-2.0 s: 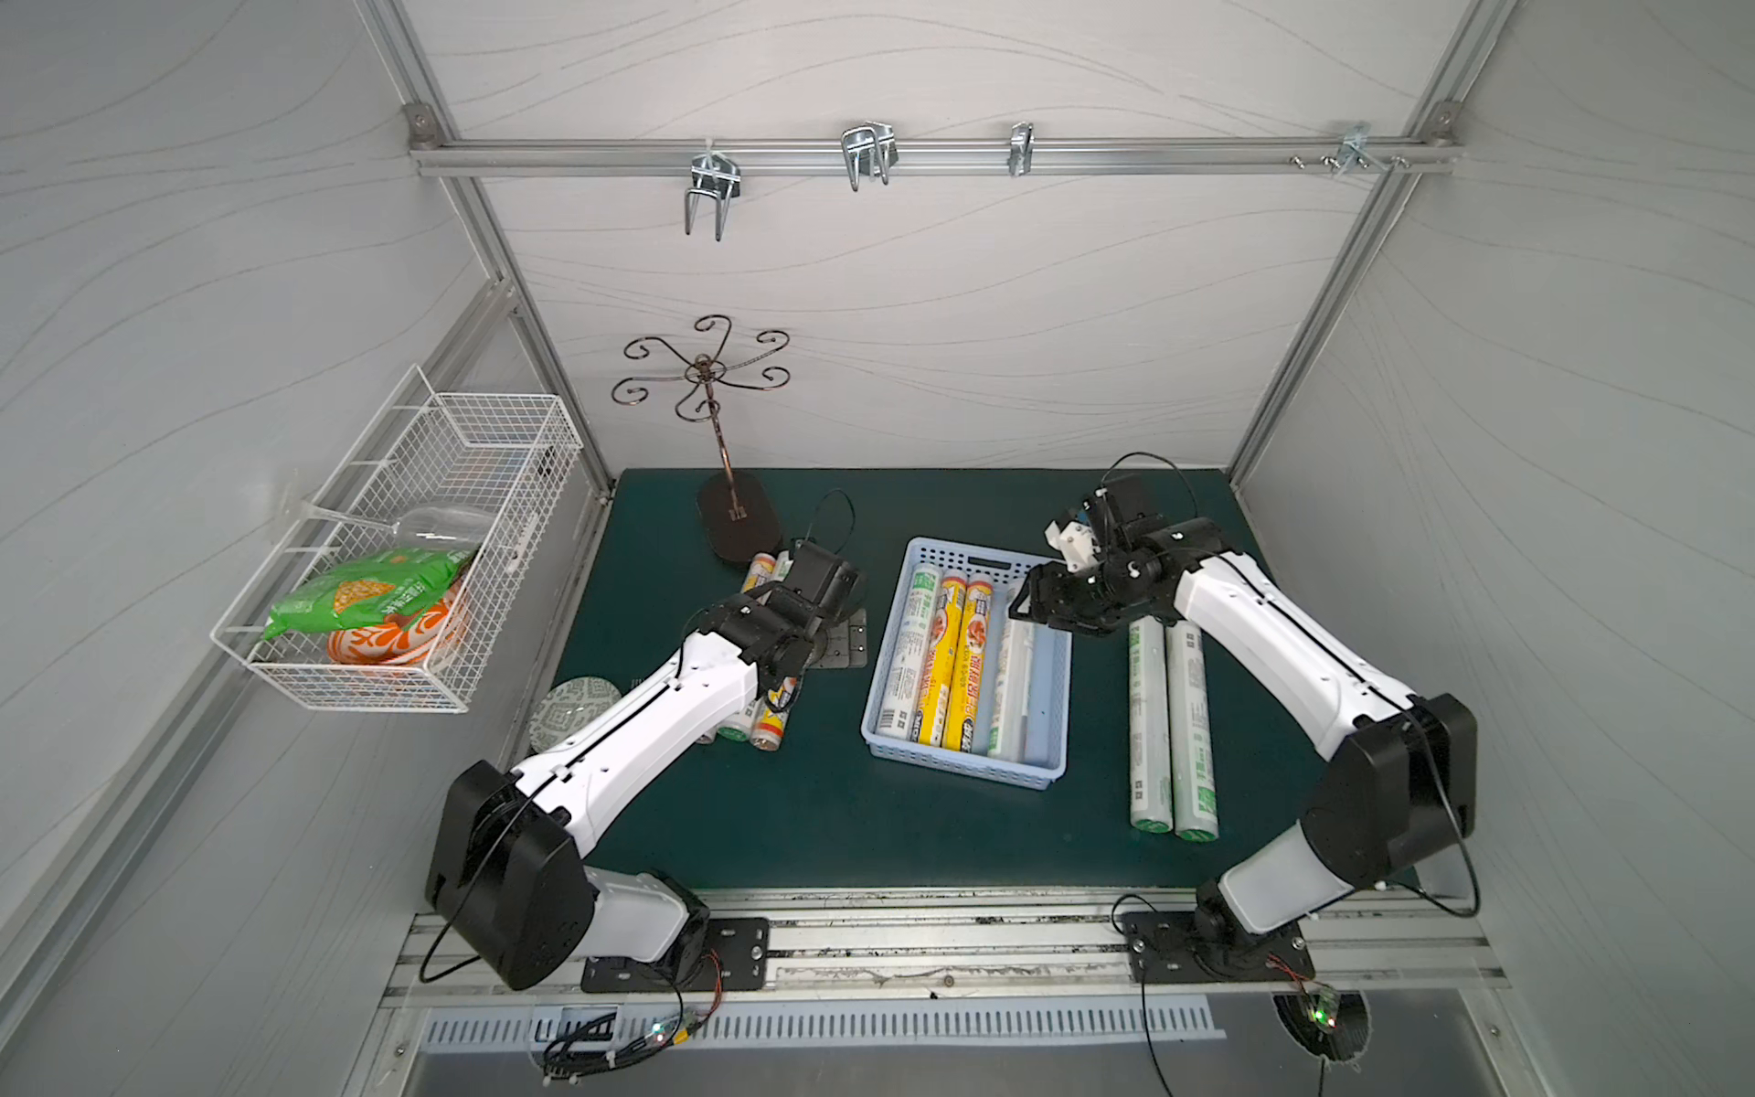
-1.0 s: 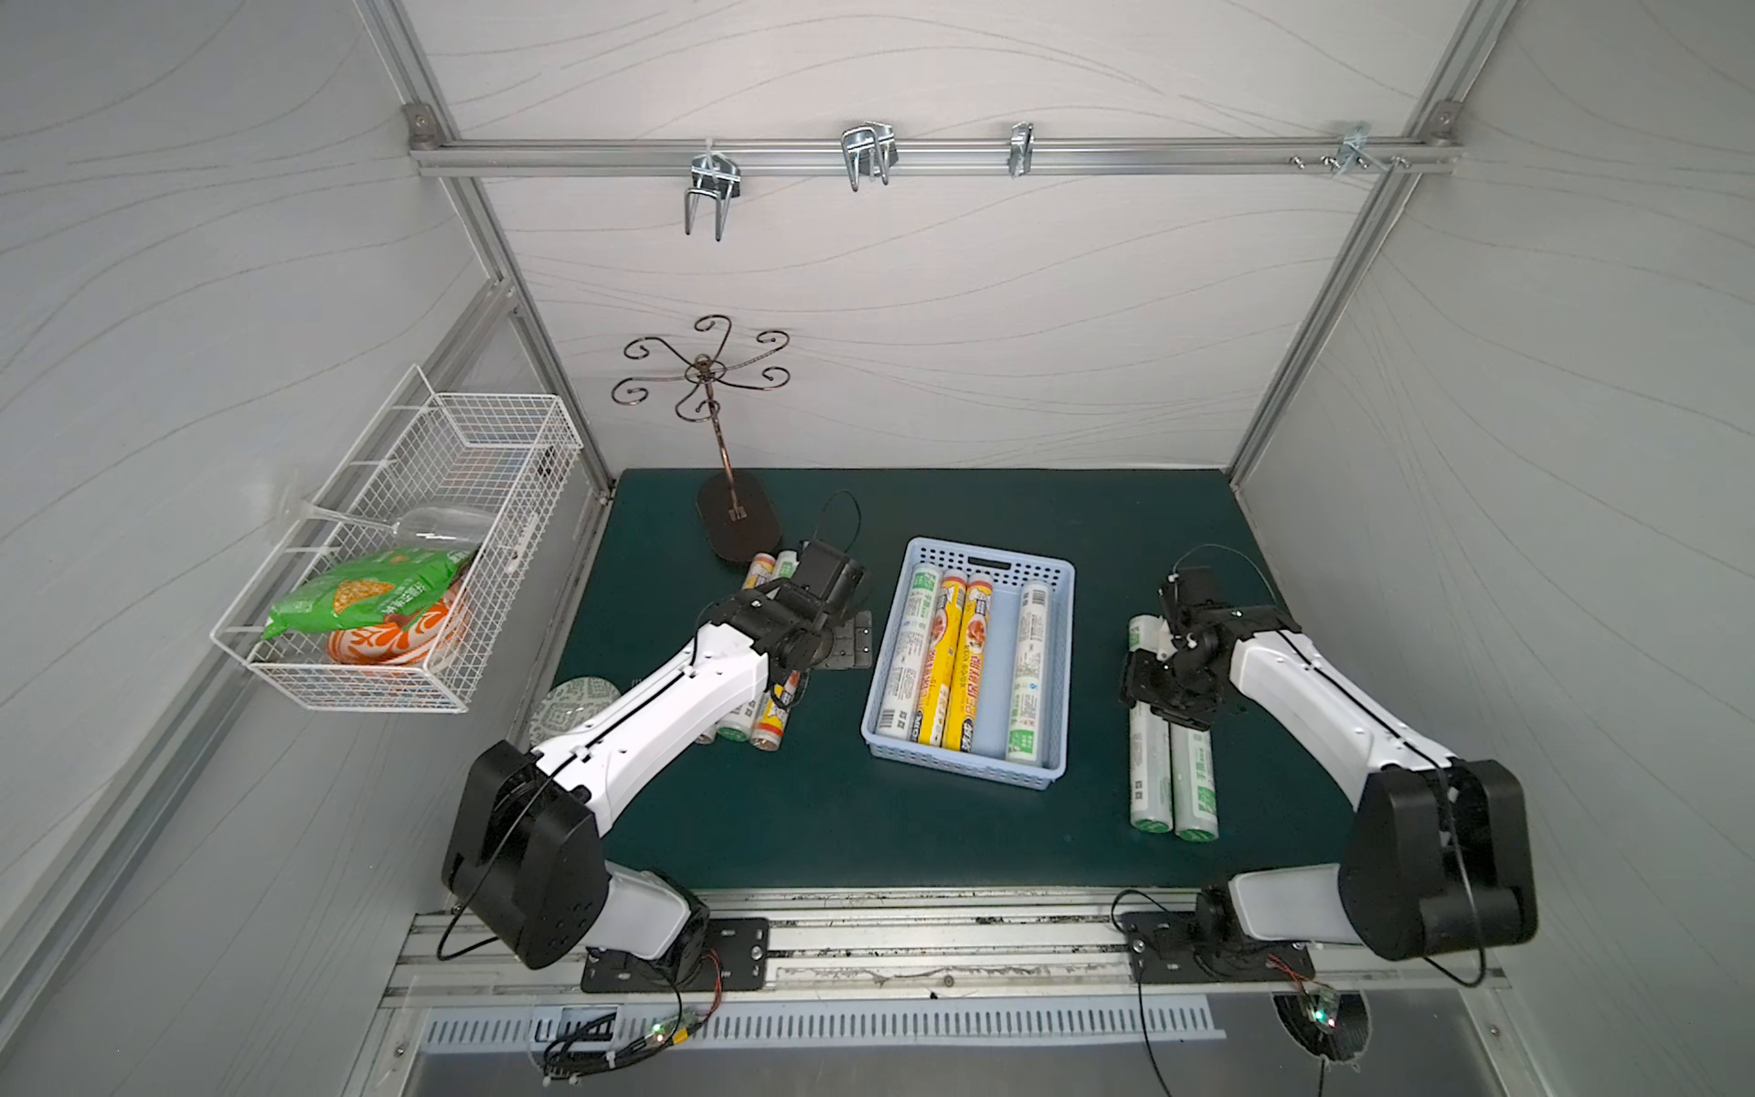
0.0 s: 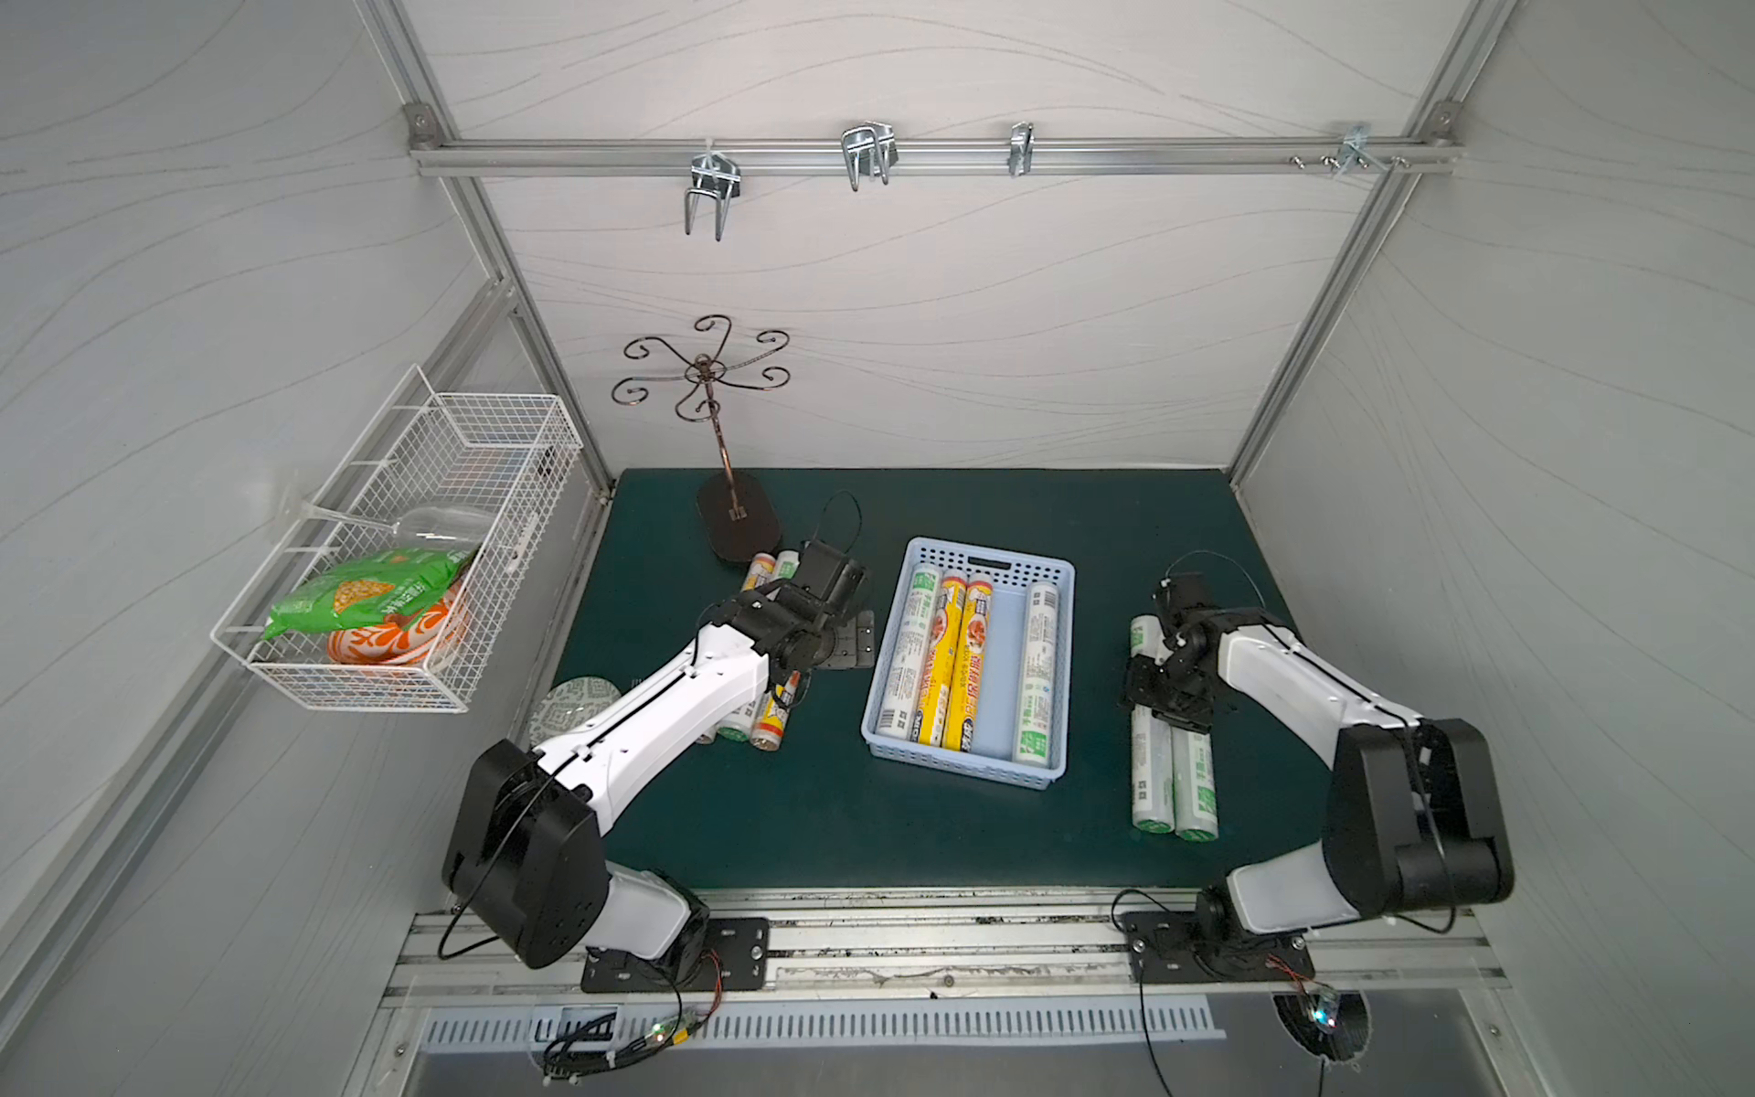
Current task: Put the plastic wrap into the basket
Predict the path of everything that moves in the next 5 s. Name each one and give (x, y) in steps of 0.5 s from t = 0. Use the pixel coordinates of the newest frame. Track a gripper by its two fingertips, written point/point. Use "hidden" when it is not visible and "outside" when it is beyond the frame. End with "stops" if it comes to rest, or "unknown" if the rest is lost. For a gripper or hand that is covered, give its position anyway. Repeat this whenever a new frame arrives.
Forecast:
white wrap roll marked 300: (1152, 724) (1116, 716) (1105, 710) (1102, 699) (1116, 639) (1065, 626) (1034, 628) (1015, 653) (1009, 661) stops
robot's right gripper: (1119, 707)/(1166, 723) (1088, 710)/(1134, 726) (1083, 706)/(1120, 720) (1083, 695)/(1115, 708) (1091, 634)/(1124, 646) (1042, 619)/(1074, 632) (1011, 621)/(1041, 635) (994, 648)/(1024, 660) (988, 658)/(1019, 669) (985, 665)/(1016, 675) (988, 652)/(1023, 661)

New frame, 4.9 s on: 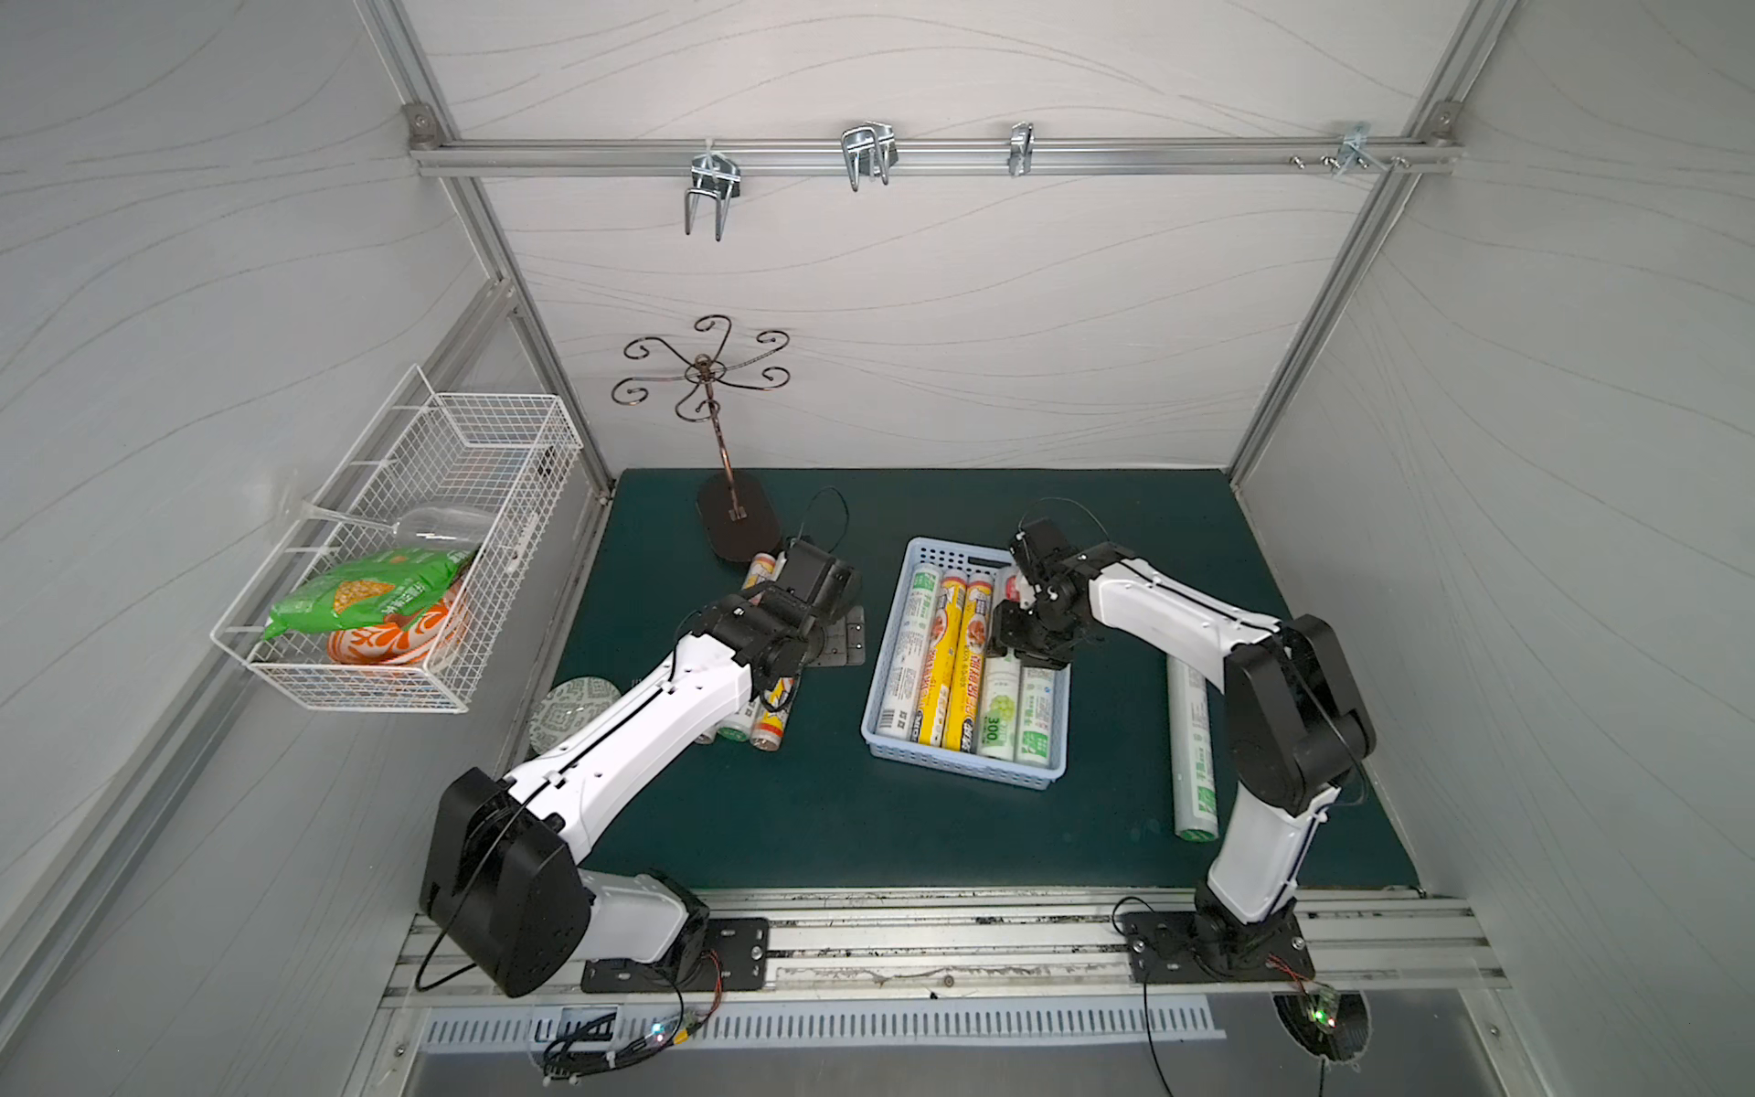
orange and yellow wrap roll: (787, 666) (787, 666) (787, 666) (787, 666) (787, 666) (787, 666) (796, 668) (810, 669) (824, 671) (851, 646) (891, 633)
robot's left gripper: (783, 635)/(850, 631) (783, 635)/(851, 632) (777, 641)/(844, 637) (776, 643)/(836, 638) (780, 642)/(832, 637) (782, 652)/(830, 648) (786, 654)/(835, 652) (802, 657)/(842, 656) (820, 663)/(843, 662) (834, 634)/(859, 633) (881, 609)/(907, 606)
robot's right gripper: (987, 654)/(1022, 663) (992, 644)/(1028, 652) (1030, 636)/(1065, 645) (1035, 648)/(1071, 658) (1023, 627)/(1057, 635) (1010, 595)/(1043, 602) (1022, 589)/(1057, 597) (1032, 602)/(1068, 613) (1036, 612)/(1072, 623) (1043, 624)/(1079, 636) (1049, 631)/(1085, 642)

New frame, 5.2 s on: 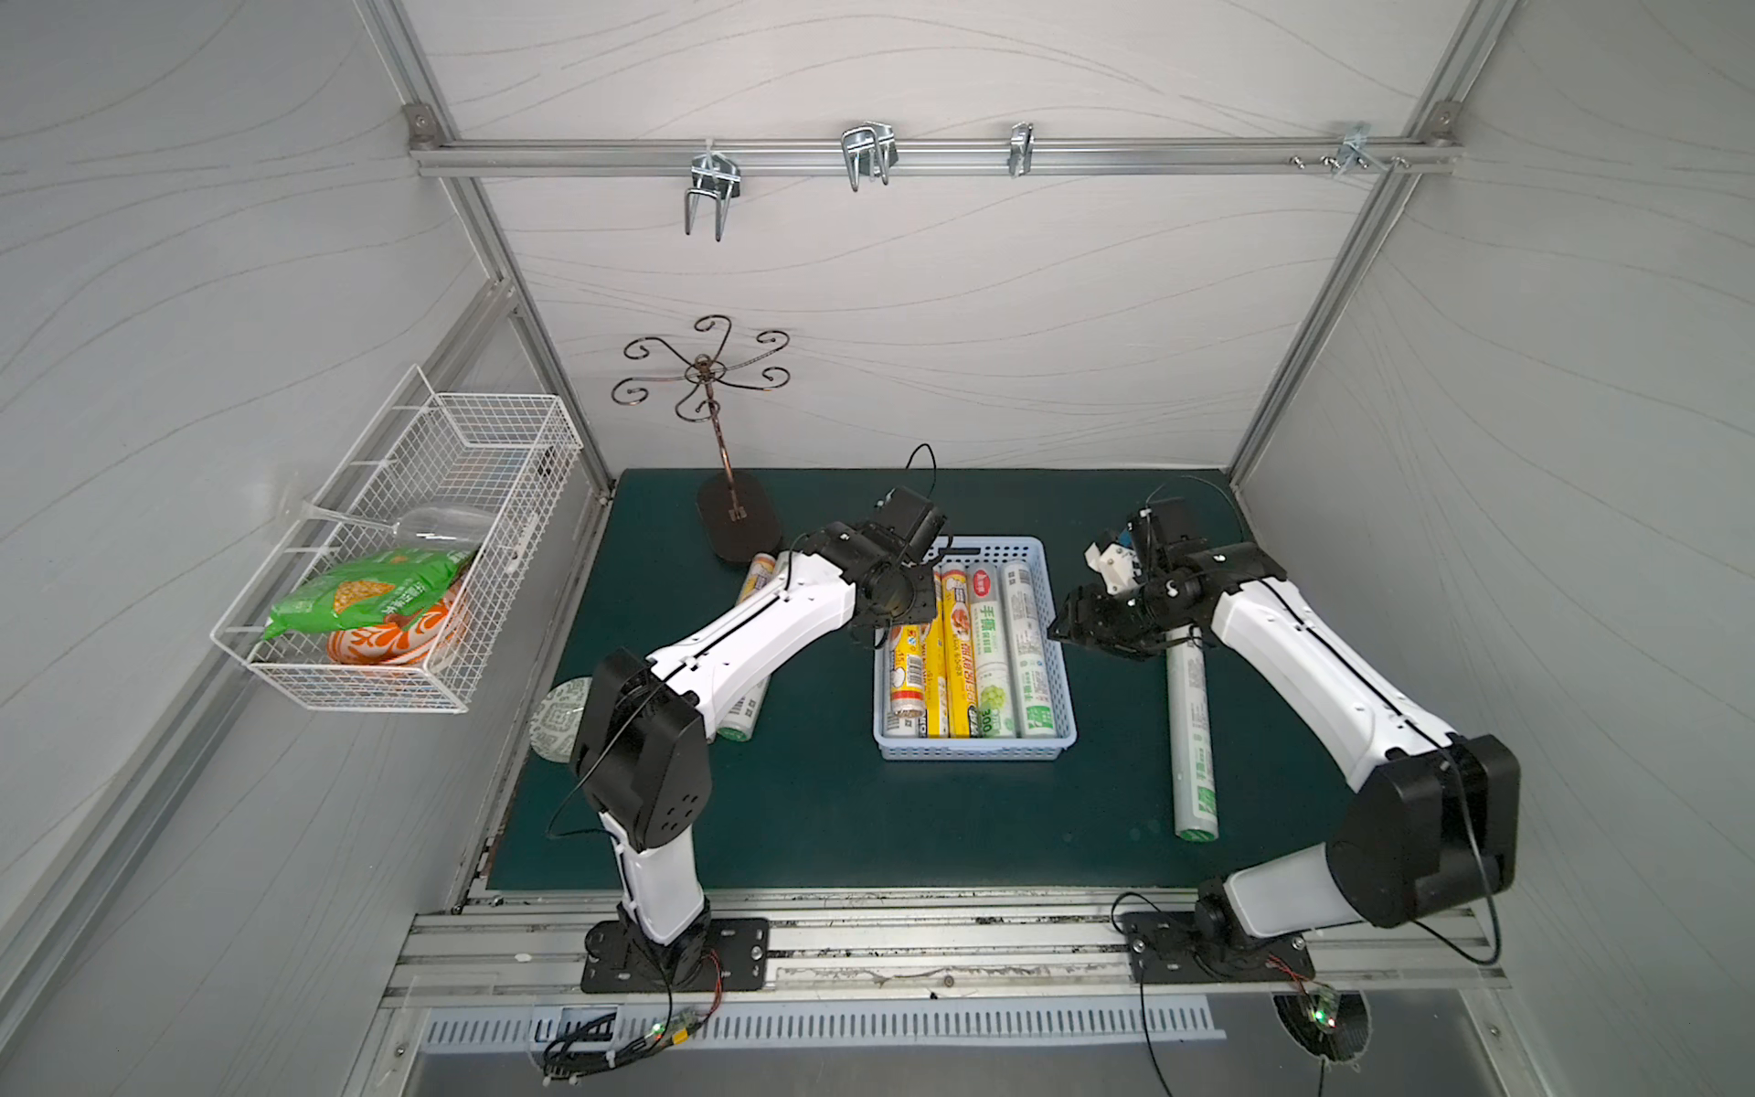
white wrap roll with barcode: (762, 647) (762, 647) (762, 647) (762, 647) (762, 647) (762, 647) (762, 647) (762, 647) (790, 645) (799, 642) (808, 640)
robot's left gripper: (895, 609)/(922, 606) (911, 638)/(936, 636) (908, 646)/(943, 645) (887, 633)/(942, 635) (823, 588)/(891, 591) (737, 638)/(802, 626) (743, 648)/(804, 633) (752, 651)/(812, 638) (780, 652)/(837, 643) (788, 652)/(831, 647) (800, 652)/(830, 649)
robot's right gripper: (1049, 634)/(1086, 645) (1050, 636)/(1087, 648) (1051, 639)/(1088, 651) (1051, 638)/(1088, 650) (1058, 636)/(1100, 649) (1069, 644)/(1121, 660) (1074, 654)/(1134, 674) (1081, 652)/(1142, 672) stops

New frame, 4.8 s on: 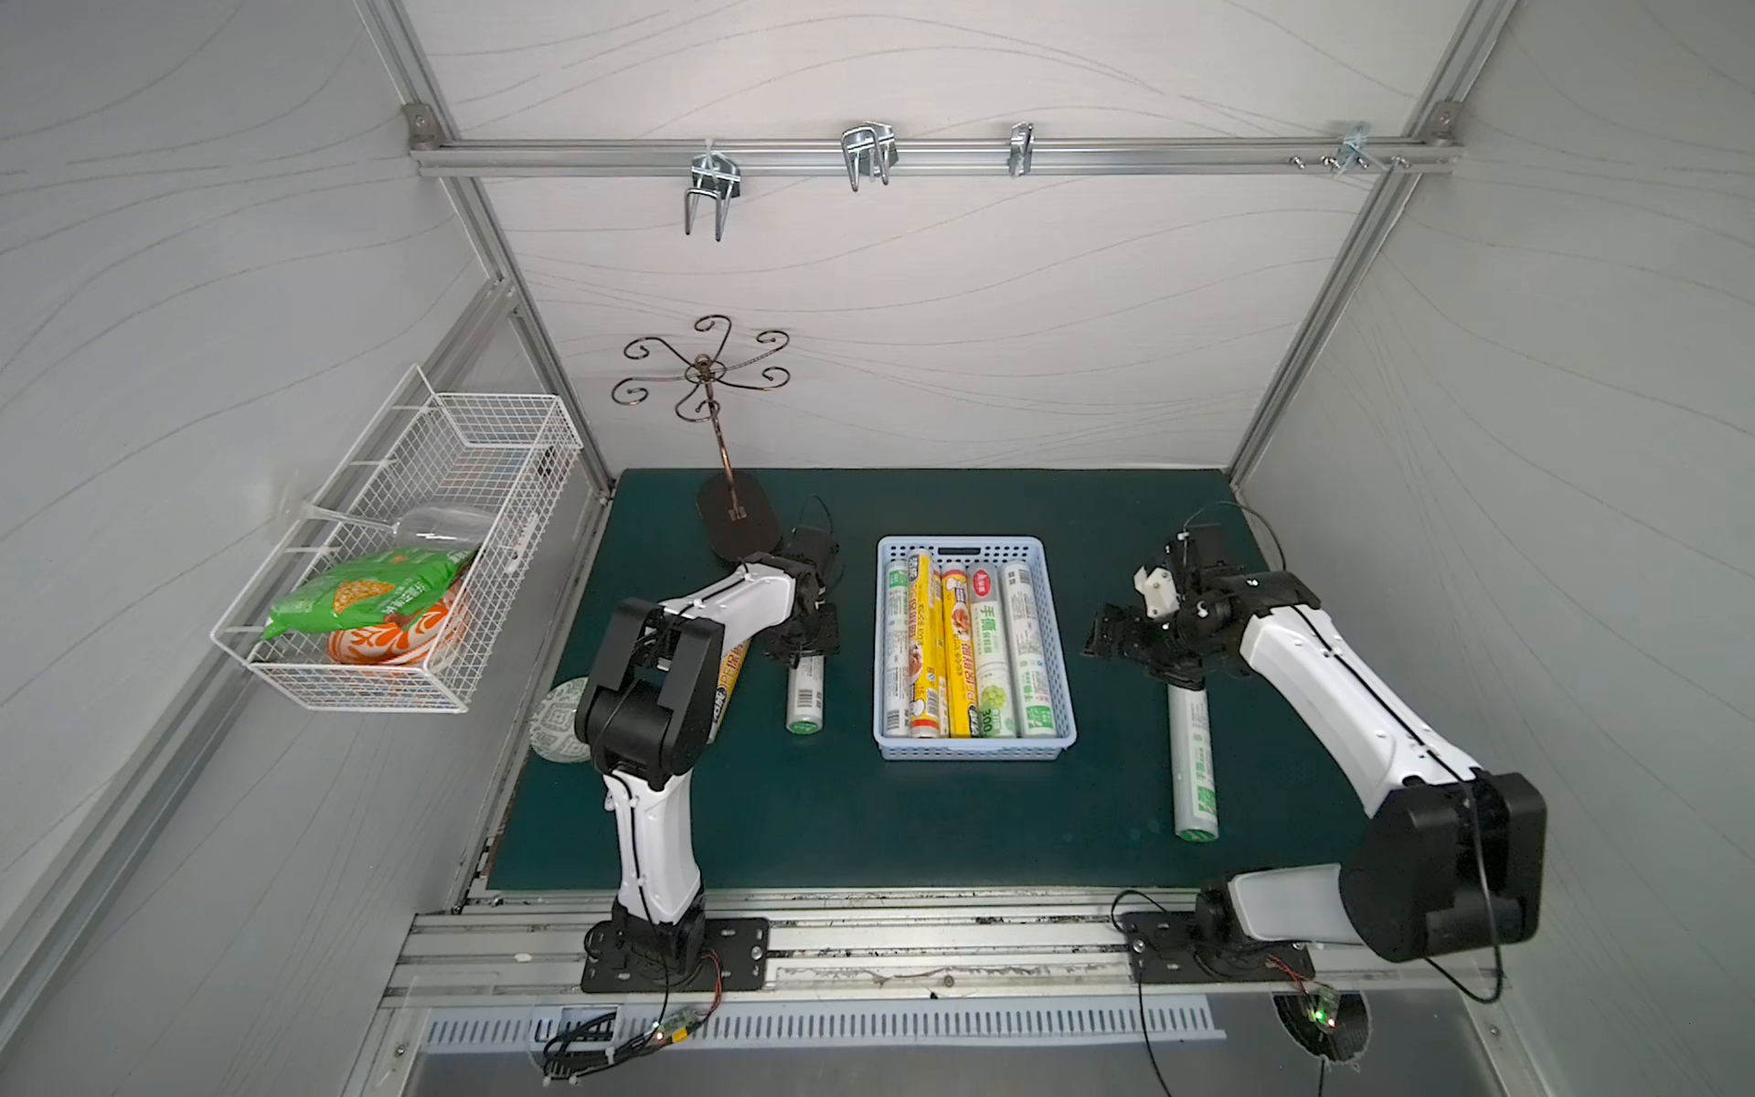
white wrap roll with barcode: (806, 642) (827, 631) (874, 611) (917, 600) (947, 622) (954, 634) stops
robot's left gripper: (796, 652)/(829, 649) (804, 652)/(835, 648) (840, 615)/(873, 610) (908, 614)/(942, 609) (950, 637)/(984, 635) (941, 645)/(974, 645) (940, 643)/(976, 643) (934, 634)/(978, 634) (904, 592)/(970, 598) (848, 599)/(919, 602) (852, 602)/(922, 605)
robot's right gripper: (1083, 650)/(1145, 672) (1088, 654)/(1151, 677) (1092, 659)/(1154, 682) (1092, 661)/(1155, 686) (1092, 663)/(1155, 687) (1092, 665)/(1155, 690) (1099, 672)/(1163, 699) (1114, 668)/(1177, 698) (1134, 676)/(1196, 712) (1154, 692)/(1216, 733) (1130, 697)/(1189, 735)

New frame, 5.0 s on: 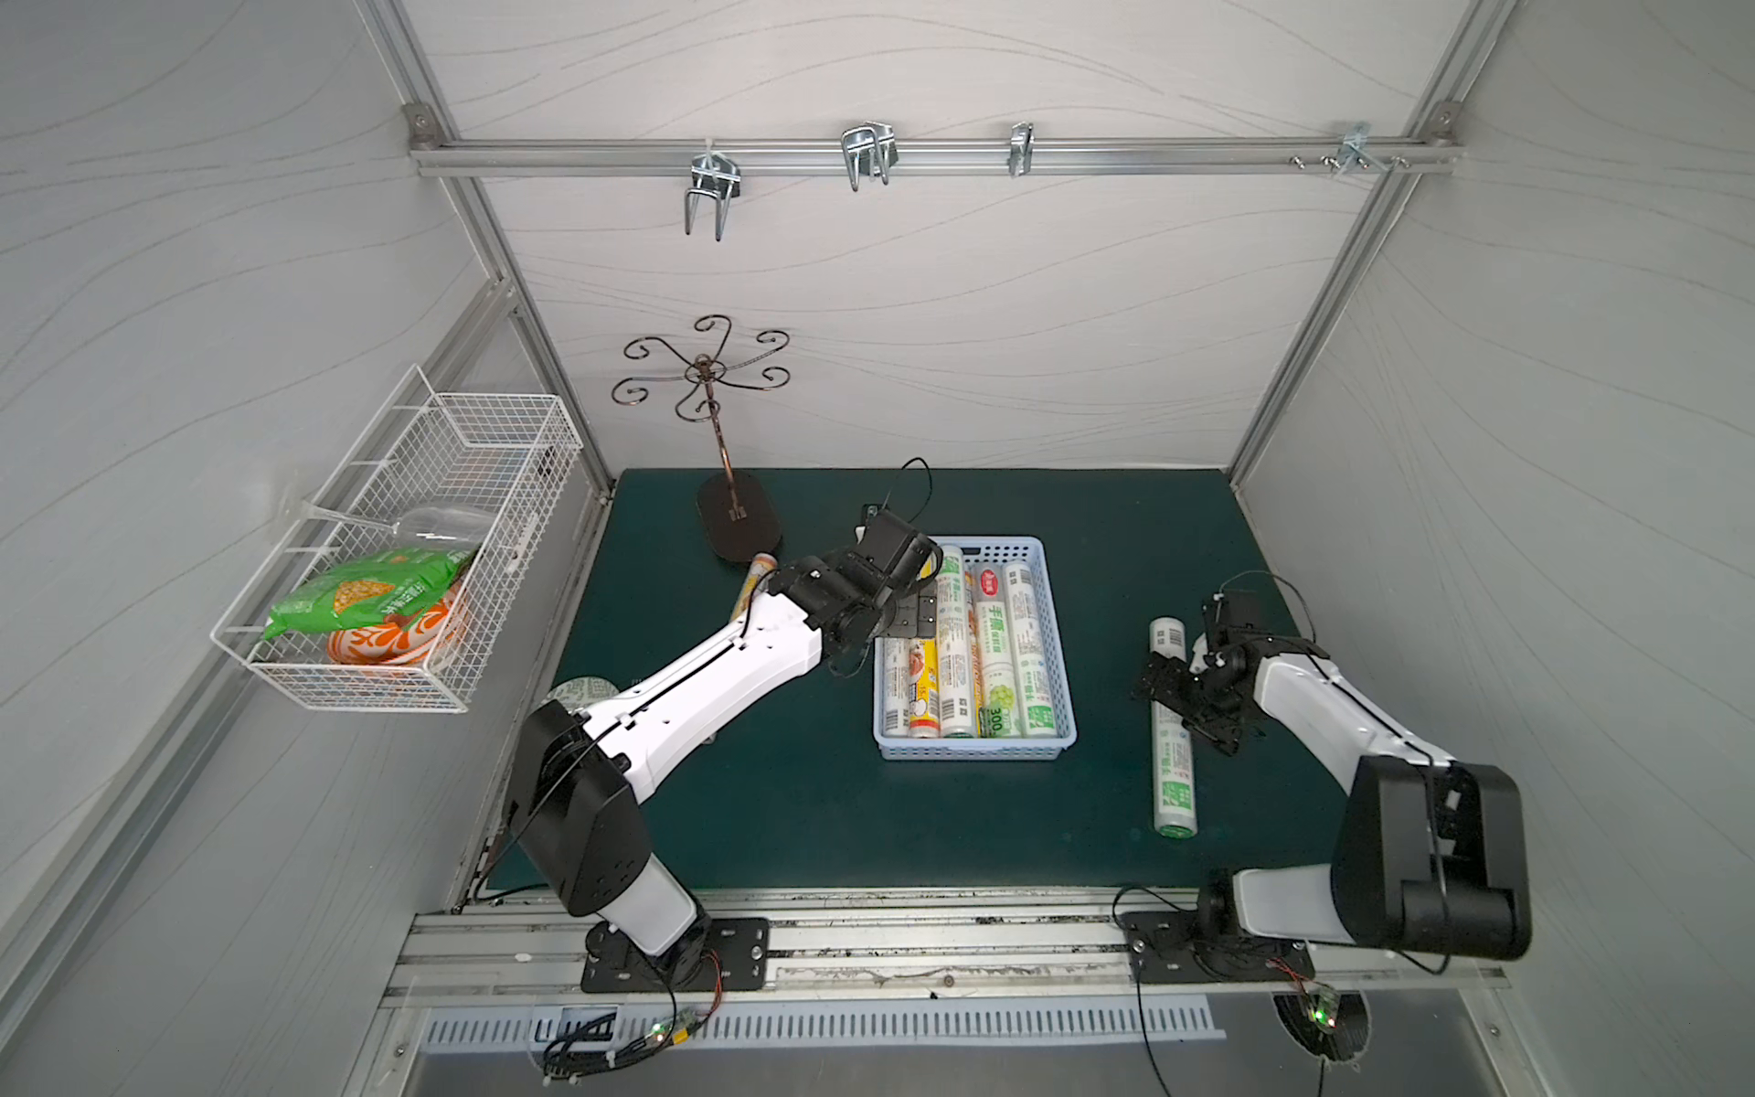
white wrap roll with red logo: (1171, 727) (1124, 716) (1124, 716) (1119, 716) (1126, 659) (1121, 616) (1062, 622) (1004, 628) (993, 635) stops
robot's left gripper: (852, 602)/(922, 605) (857, 607)/(926, 609) (859, 610)/(927, 611) (860, 611)/(928, 612) (857, 616)/(924, 617) (844, 608)/(914, 609) (781, 599)/(857, 595) (763, 604)/(841, 600) (762, 605)/(839, 602) (758, 610)/(835, 606) (754, 618)/(827, 613)
robot's right gripper: (1130, 697)/(1189, 735) (1111, 707)/(1162, 734) (1099, 700)/(1145, 720) (1102, 704)/(1135, 718) (1112, 684)/(1145, 697) (1093, 598)/(1128, 606) (1007, 608)/(1040, 615) (985, 618)/(1017, 625) (972, 628)/(1003, 635) (964, 621)/(1007, 630) (981, 594)/(1025, 602)

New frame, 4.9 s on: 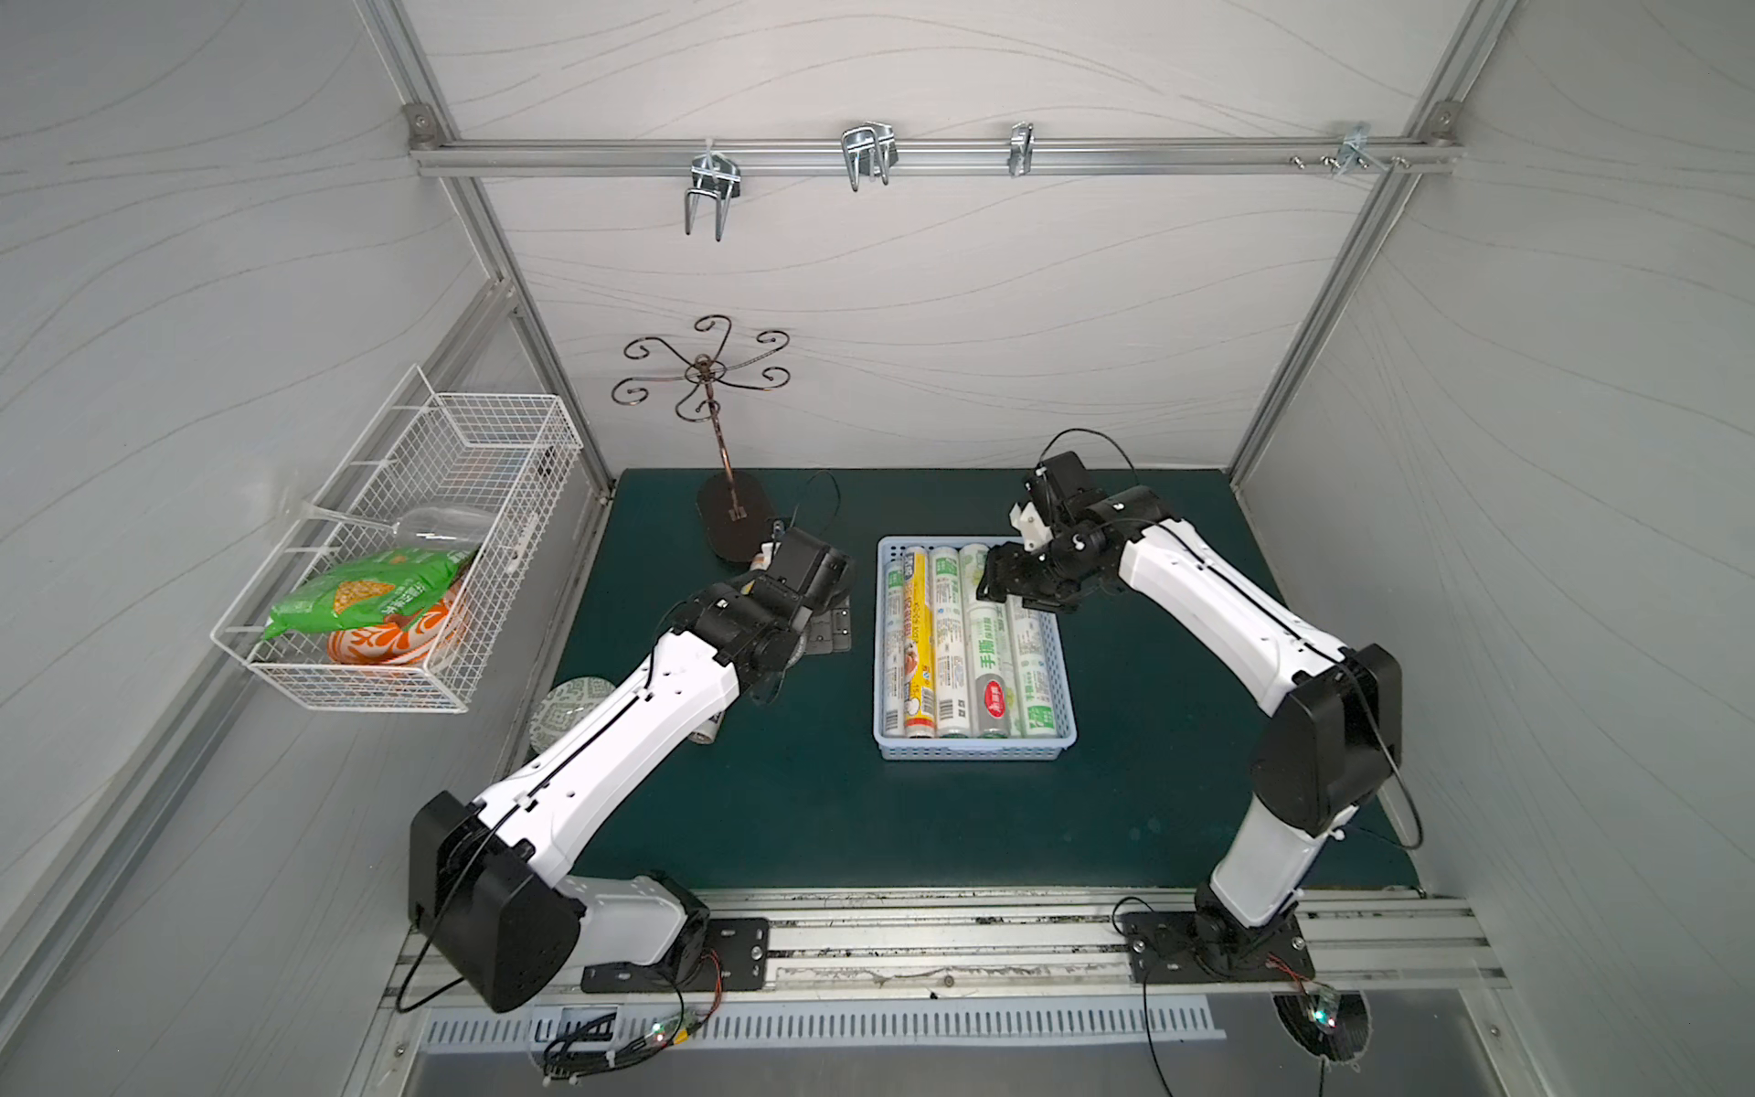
long yellow wrap roll: (732, 647) (732, 647) (732, 647) (732, 647) (753, 647) (773, 647) (790, 647) (846, 604) (935, 596) (993, 621) (1016, 638)
robot's left gripper: (755, 618)/(829, 614) (733, 619)/(801, 609) (705, 643)/(768, 625) (703, 665)/(761, 644) (720, 668)/(766, 653) (753, 663)/(787, 655) (789, 661)/(814, 658) (815, 611)/(842, 606) (938, 611)/(967, 609) (987, 637)/(1015, 634) (1013, 658)/(1041, 655)
robot's right gripper: (978, 596)/(1022, 604) (995, 614)/(1040, 619) (1010, 630)/(1055, 636) (1015, 636)/(1060, 643) (1017, 637)/(1061, 645) (1017, 637)/(1060, 645) (1019, 637)/(1062, 647) (1035, 632)/(1077, 644) (1056, 633)/(1098, 648) (1084, 631)/(1126, 650) (1089, 631)/(1130, 651)

